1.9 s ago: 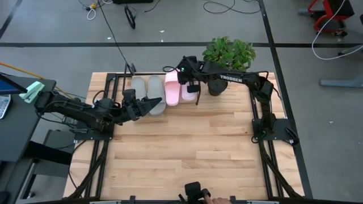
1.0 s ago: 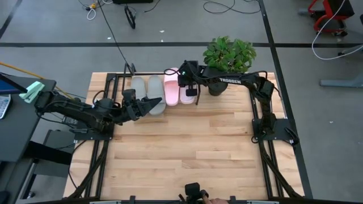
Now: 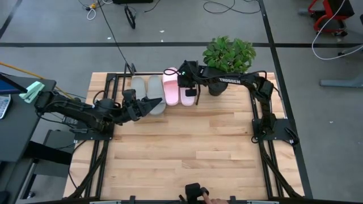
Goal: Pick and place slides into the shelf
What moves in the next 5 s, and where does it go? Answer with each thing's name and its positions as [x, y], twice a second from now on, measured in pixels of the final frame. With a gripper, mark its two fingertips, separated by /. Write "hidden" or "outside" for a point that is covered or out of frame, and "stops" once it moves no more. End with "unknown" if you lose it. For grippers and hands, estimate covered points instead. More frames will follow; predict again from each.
robot's left gripper: [162, 99]/[159, 100] [165, 103]/[164, 106] [166, 103]/[167, 106] [165, 105]/[167, 110] [154, 106]/[156, 110] [143, 104]/[144, 106] [141, 100]/[142, 103] [147, 112]/[147, 116] [140, 110]/[139, 114] [138, 113]/[138, 113] [141, 120]/[141, 120]
robot's right gripper: [185, 82]/[185, 77] [184, 83]/[185, 78] [190, 99]/[190, 99] [209, 111]/[209, 111] [215, 115]/[215, 115] [212, 114]/[212, 114] stops

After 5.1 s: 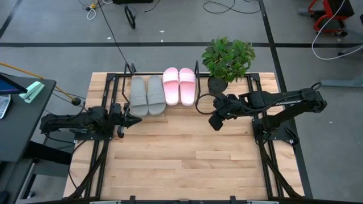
robot's right gripper: [212, 113]/[212, 113] [217, 115]/[217, 115] [226, 115]/[226, 115] [231, 114]/[231, 114] [229, 123]/[229, 123] [229, 125]/[229, 125] [227, 124]/[227, 124] stops

